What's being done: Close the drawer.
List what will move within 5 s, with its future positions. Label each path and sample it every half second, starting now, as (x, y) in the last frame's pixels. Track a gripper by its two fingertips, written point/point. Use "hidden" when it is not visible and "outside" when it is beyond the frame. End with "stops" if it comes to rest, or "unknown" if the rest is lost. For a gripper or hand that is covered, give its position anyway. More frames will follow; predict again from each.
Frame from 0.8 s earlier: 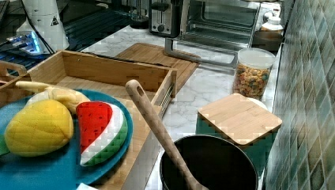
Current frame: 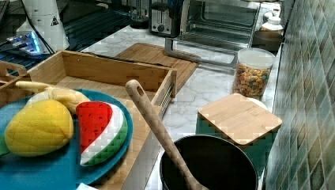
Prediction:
wooden drawer: (103, 84) (103, 84) (103, 84) (103, 84) (102, 85) (100, 86) (99, 88) (94, 92) (79, 110) hidden hidden
black robot gripper: (172, 20)/(174, 19) (163, 32)/(165, 31) (153, 44)/(156, 43) (144, 54)/(147, 53) (138, 59)/(141, 58) (134, 62)/(137, 61) (130, 65)/(133, 64) (124, 71)/(127, 69) (109, 87)/(113, 86) (102, 95)/(105, 94) (99, 97)/(103, 96)

